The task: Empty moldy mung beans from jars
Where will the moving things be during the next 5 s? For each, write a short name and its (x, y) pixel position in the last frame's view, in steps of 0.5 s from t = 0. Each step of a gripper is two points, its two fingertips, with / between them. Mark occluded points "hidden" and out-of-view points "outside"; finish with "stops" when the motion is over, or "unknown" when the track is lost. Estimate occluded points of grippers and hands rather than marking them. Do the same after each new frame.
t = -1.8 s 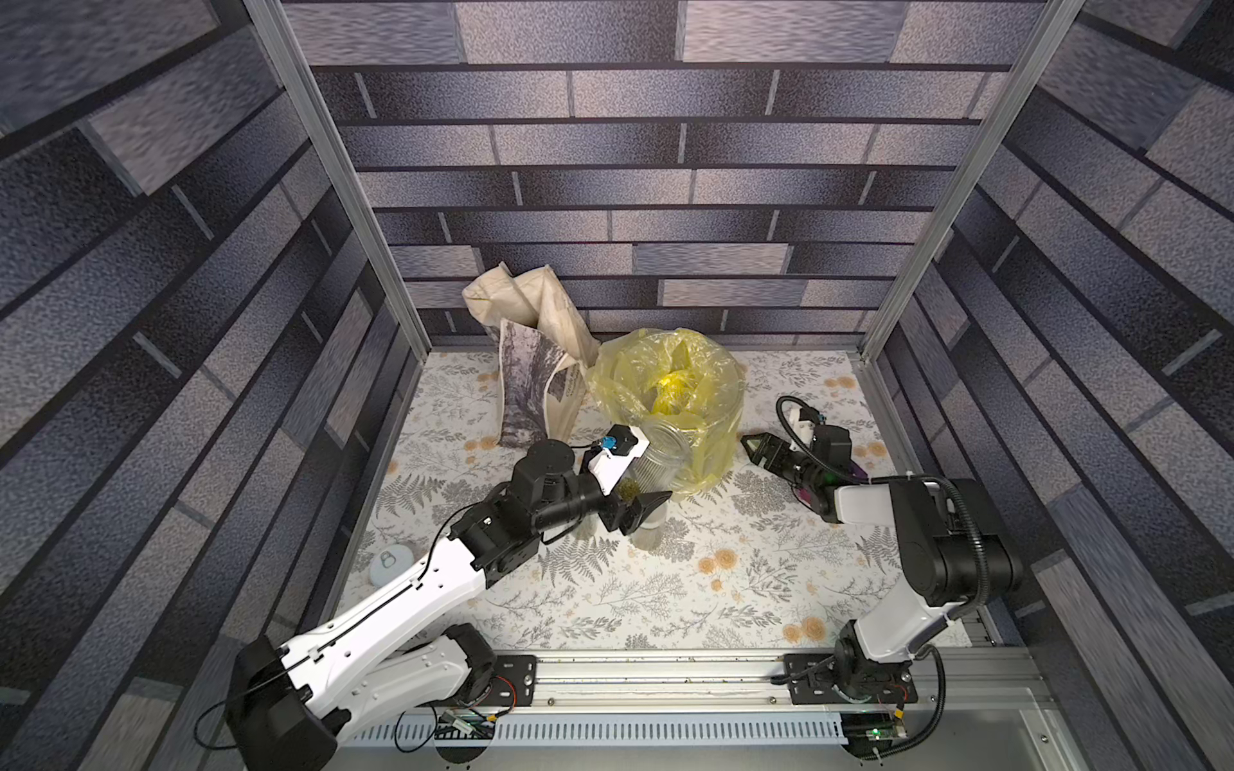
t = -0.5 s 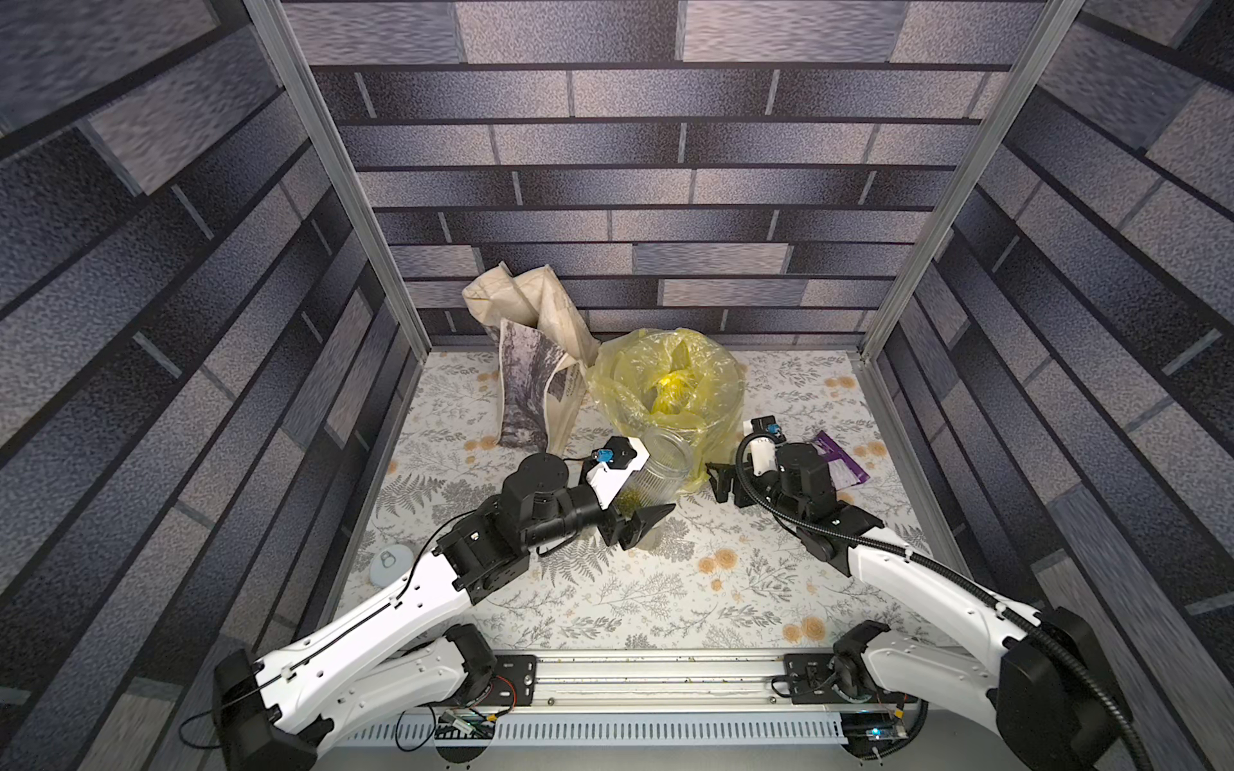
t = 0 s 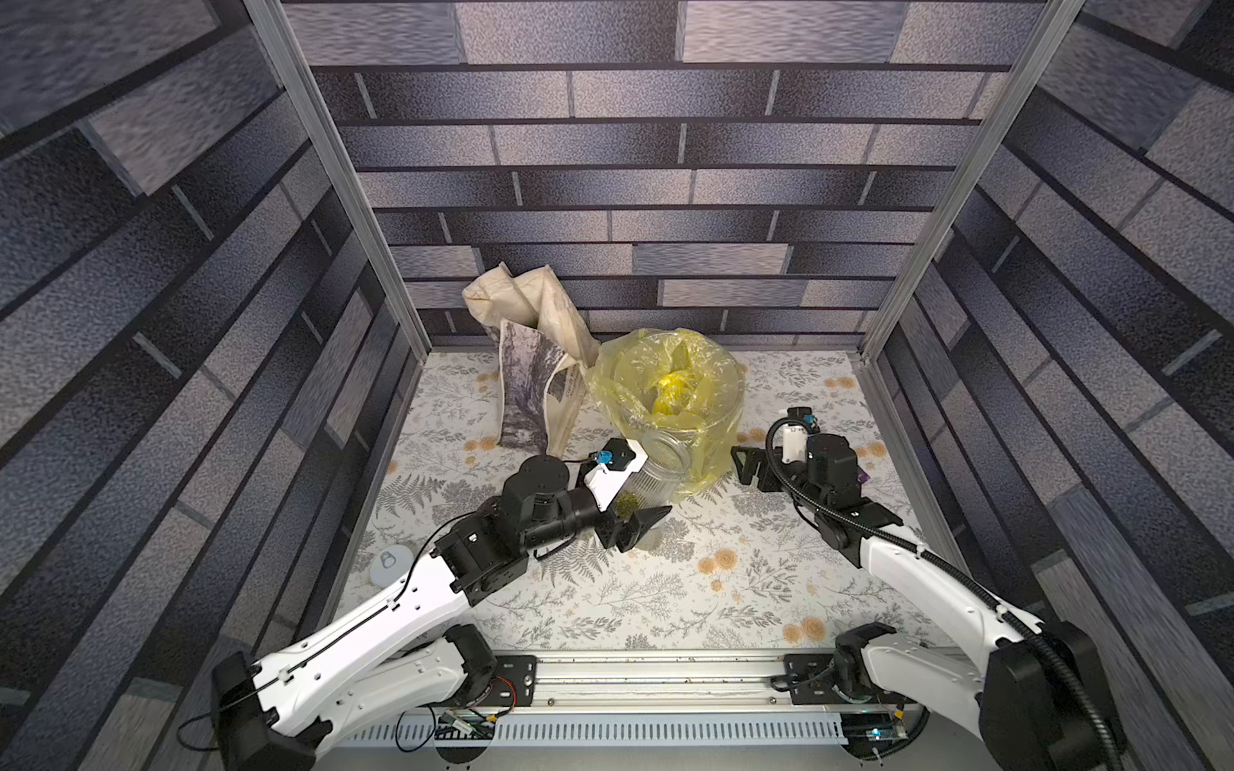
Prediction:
large clear jar: (650, 476) (654, 472) (684, 455) (715, 437) (738, 437) (756, 442) (761, 443) (755, 433) (757, 422) (762, 414) (765, 414)
robot's left gripper: (642, 467)/(670, 509) (648, 462)/(677, 504) (664, 442)/(694, 482) (695, 429)/(726, 470) (723, 429)/(752, 472) (735, 433)/(765, 475) (737, 424)/(774, 476) (721, 415)/(763, 468) (716, 399)/(765, 446) (724, 396)/(773, 441) (730, 398)/(778, 441)
robot's right gripper: (732, 450)/(773, 450) (736, 451)/(776, 448) (740, 440)/(763, 428) (749, 443)/(753, 424) (738, 444)/(746, 428) (735, 434)/(746, 421) (738, 424)/(746, 417) (741, 415)/(746, 414) (749, 404)/(750, 406) stops

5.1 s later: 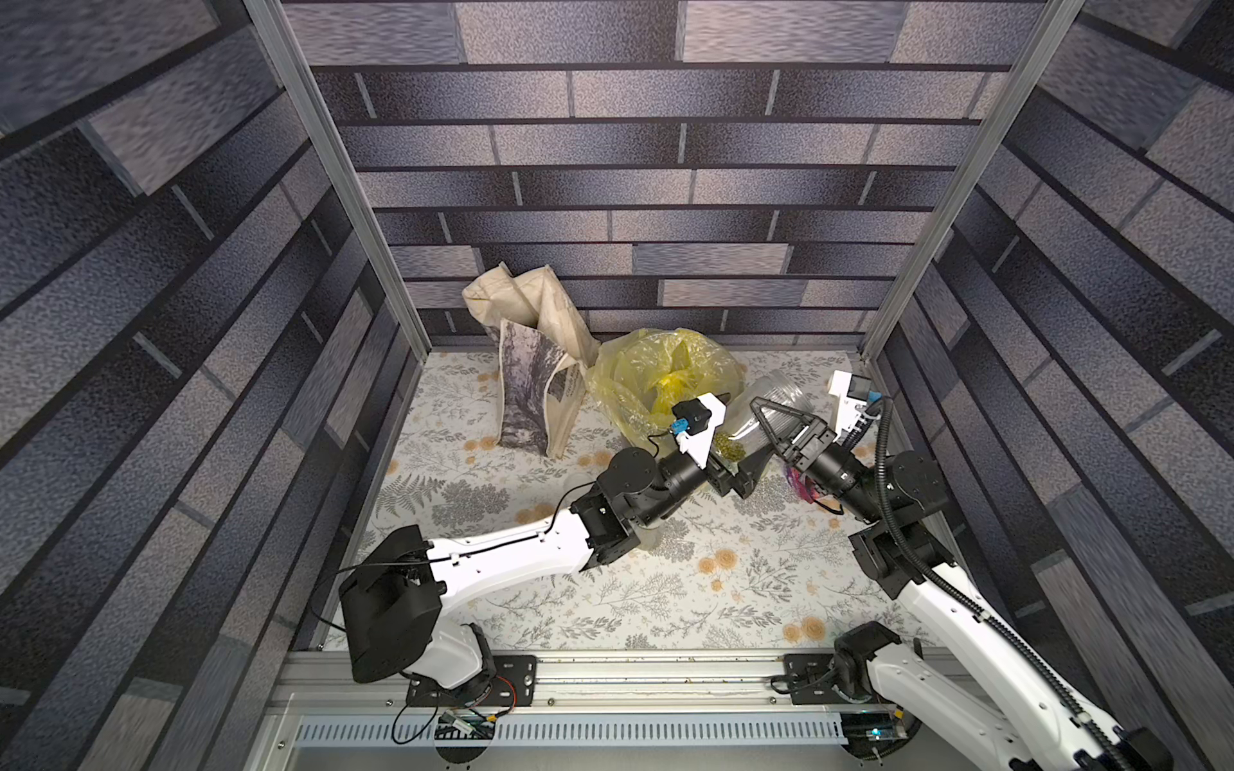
large clear jar: (765, 414) (767, 412) (767, 410) (765, 409) (760, 410) (740, 403) (710, 391) (689, 382) (671, 374) (678, 373) (684, 382)
robot's left gripper: (731, 397)/(779, 440) (736, 394)/(784, 437) (739, 391)/(781, 428) (739, 392)/(779, 427) (733, 393)/(773, 426) (719, 393)/(759, 424) (685, 386)/(726, 412) (643, 365)/(687, 387) (641, 379)/(683, 401) (660, 349)/(701, 374) (651, 370)/(686, 402)
robot's right gripper: (754, 401)/(752, 403) (754, 393)/(750, 397) (756, 389)/(752, 394) (756, 389)/(751, 394) (750, 393)/(746, 399) (745, 403)/(749, 406) (743, 405)/(754, 407) (750, 424)/(771, 425) (750, 455)/(778, 458) (749, 462)/(779, 464) (747, 468)/(777, 468)

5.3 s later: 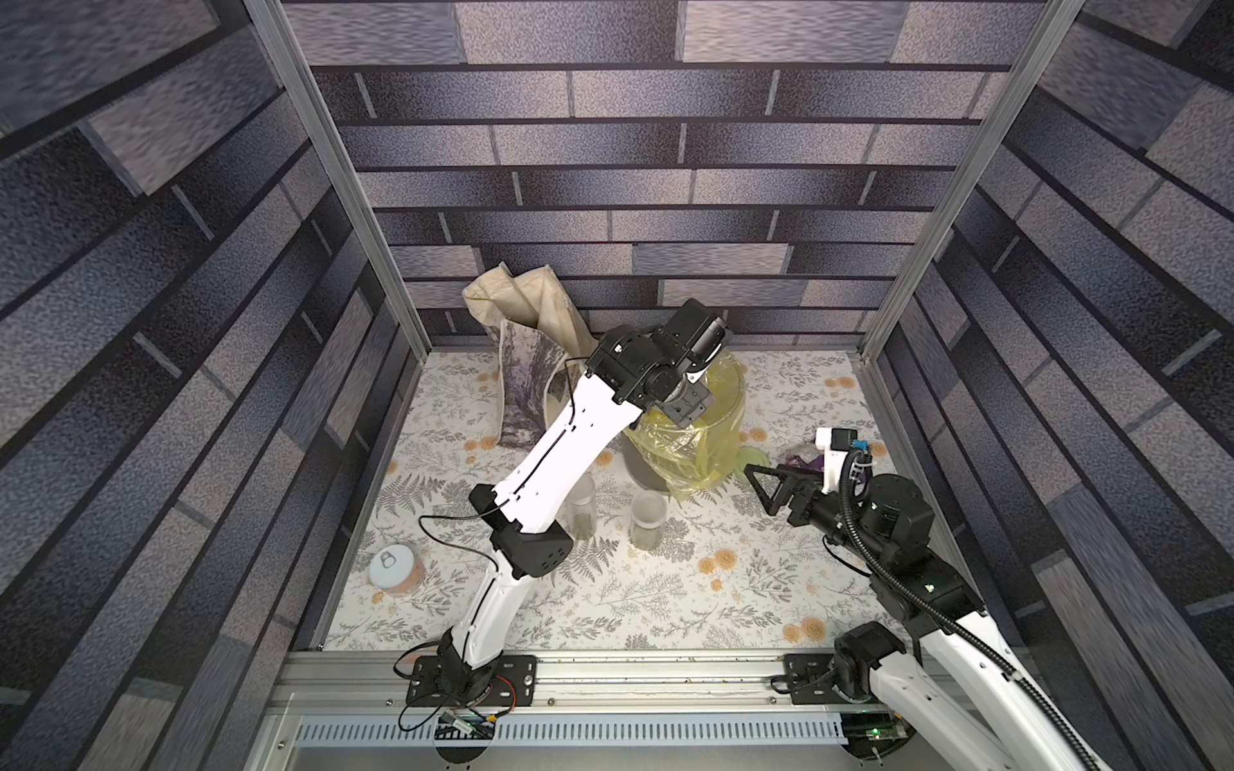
large clear jar: (684, 389) (688, 389) (686, 392) (683, 391) (679, 388) (665, 370) (690, 395) (678, 394) (666, 394) (670, 406) (657, 372)
robot's left gripper: (655, 367)/(689, 402) (661, 358)/(698, 395) (638, 359)/(671, 397) (662, 371)/(692, 407) (646, 352)/(683, 385) (639, 350)/(677, 377) (650, 365)/(686, 395) (651, 371)/(682, 407) (643, 365)/(674, 400) (634, 376)/(669, 408) (621, 364)/(662, 388)

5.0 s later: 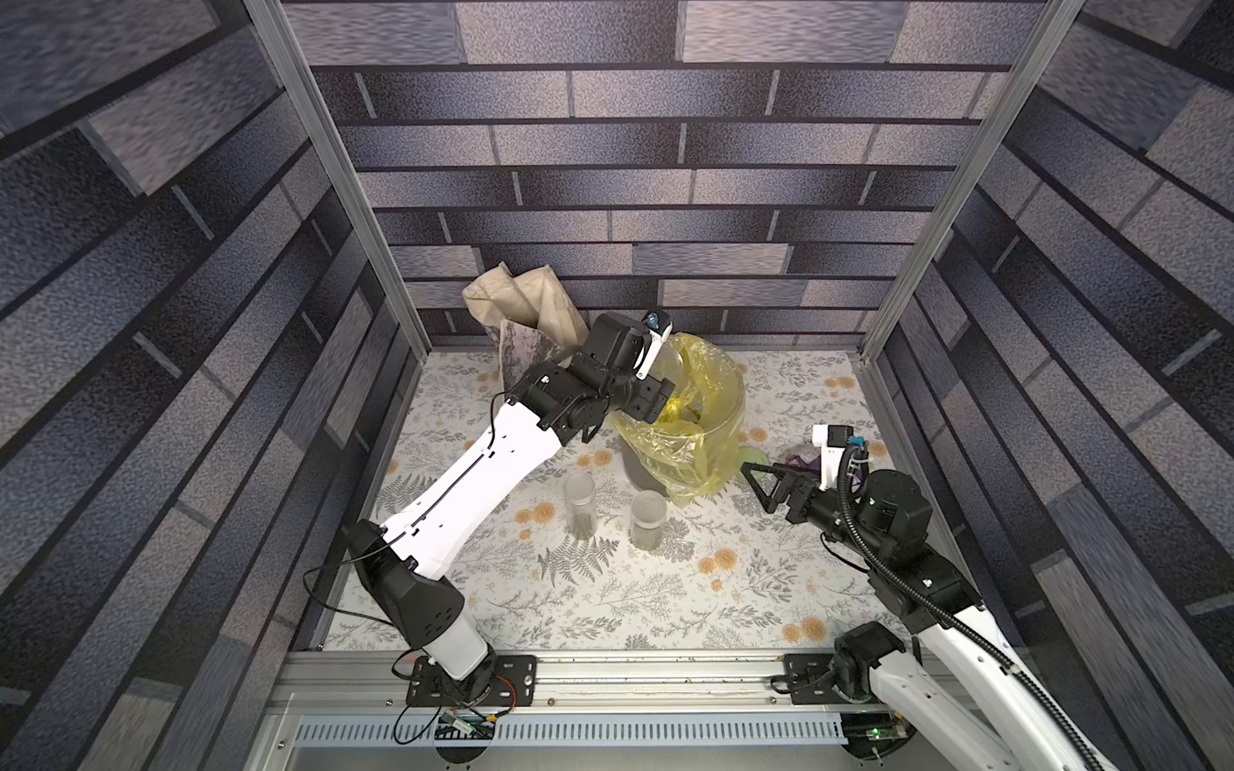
large clear jar: (656, 374) (675, 343) (672, 353) (667, 365) (672, 378) (676, 392) (685, 405) (717, 422) (746, 435) (761, 429) (763, 425)
robot's left gripper: (623, 363)/(664, 388) (645, 327)/(687, 350) (638, 343)/(679, 369) (635, 370)/(674, 395) (640, 357)/(680, 385) (636, 374)/(673, 407) (668, 389)/(702, 430) (699, 396)/(733, 438) (732, 409)/(765, 454) (738, 404)/(775, 451) (735, 406)/(775, 457)
robot's right gripper: (743, 467)/(771, 467) (744, 467)/(772, 467) (746, 472)/(775, 470) (746, 472)/(775, 471) (746, 467)/(771, 466) (742, 452)/(756, 454) (745, 430)/(746, 430) (752, 421)/(744, 418) (750, 415)/(744, 413) (760, 404)/(753, 404) (755, 400)/(750, 402)

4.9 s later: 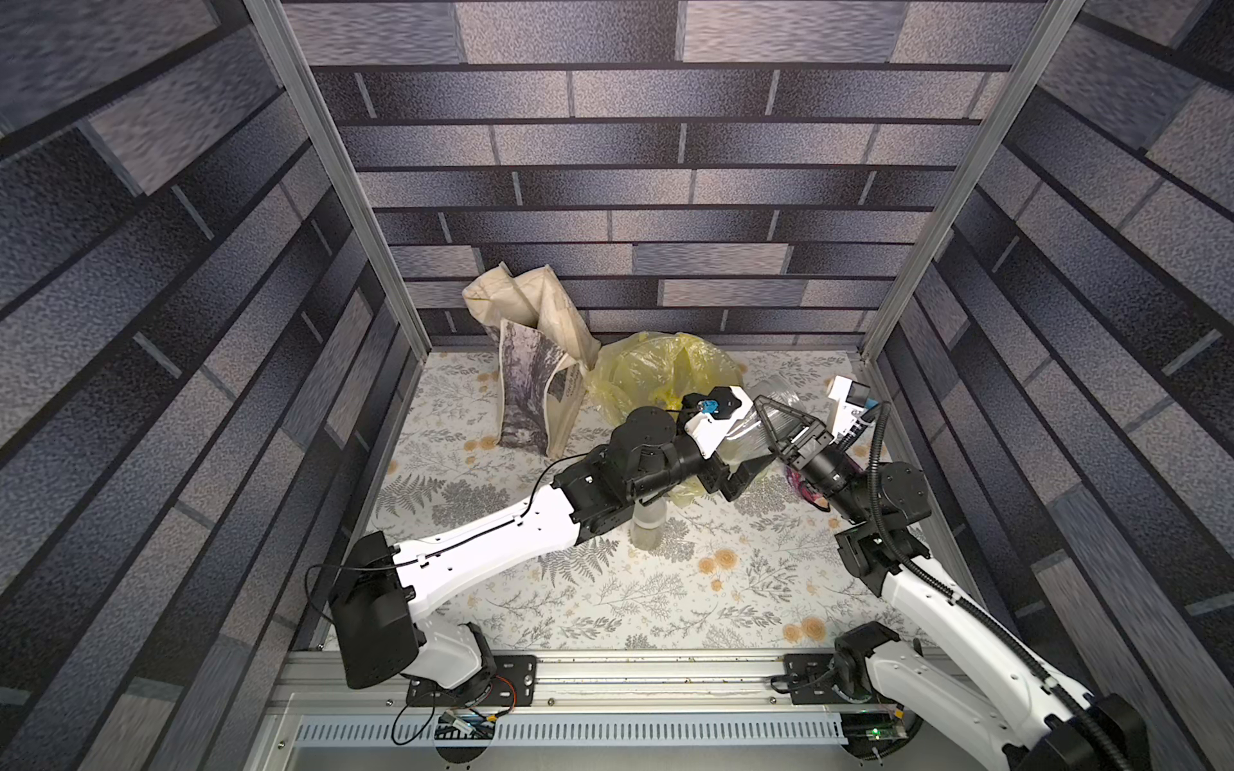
large clear jar: (765, 426) (746, 420) (767, 420) (783, 436) (787, 453) (785, 464) (782, 474) stops
robot's left gripper: (736, 406)/(776, 456) (715, 396)/(759, 444) (681, 383)/(731, 427) (622, 429)/(672, 471) (612, 452)/(660, 491) (610, 456)/(657, 493) (607, 460)/(655, 495) (611, 462)/(658, 495) (614, 468)/(660, 501) (615, 483)/(662, 516) (620, 491)/(666, 523)
robot's right gripper: (756, 400)/(750, 402) (746, 406)/(748, 408) (741, 414)/(754, 412) (765, 427)/(802, 418) (763, 459)/(804, 457) (774, 470)/(814, 473) (768, 466)/(806, 473) (764, 460)/(809, 469) (769, 453)/(814, 461) (765, 475)/(812, 479) (721, 518)/(770, 502)

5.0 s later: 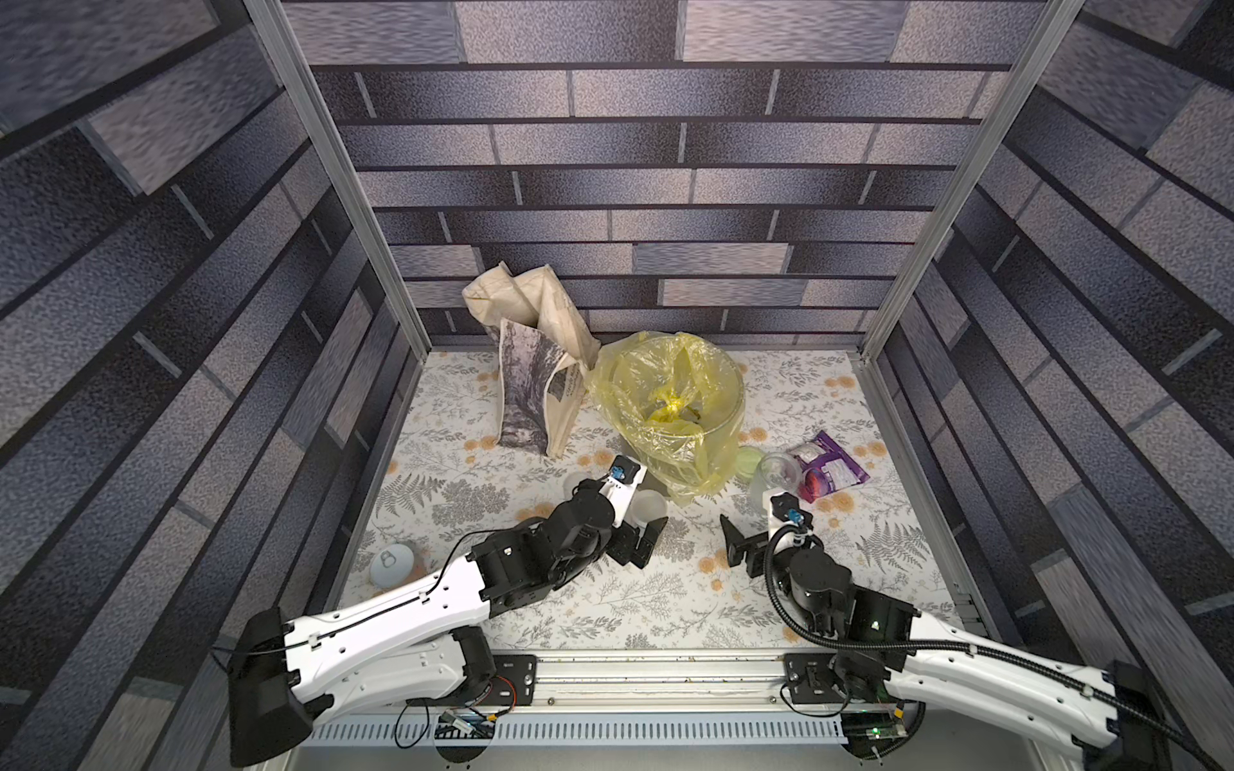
small clear jar of mung beans: (648, 520) (648, 520) (648, 520) (648, 520) (648, 518) (646, 516) (638, 513) (629, 508) (627, 495) (638, 468) (652, 461)
robot's left gripper: (620, 491)/(666, 522) (620, 491)/(666, 523) (626, 496)/(672, 526) (631, 495)/(671, 519) (629, 497)/(672, 522) (634, 503)/(663, 520) (629, 502)/(659, 522) (613, 500)/(644, 524) (617, 480)/(650, 505) (629, 451)/(663, 477) (645, 444)/(677, 472)
robot's right gripper: (721, 518)/(770, 502) (719, 516)/(770, 500) (735, 526)/(780, 507) (729, 528)/(772, 506) (731, 524)/(774, 505) (731, 525)/(773, 506) (707, 540)/(744, 512) (693, 532)/(727, 501) (691, 514)/(725, 478) (672, 530)/(698, 474) (660, 518)/(683, 462)

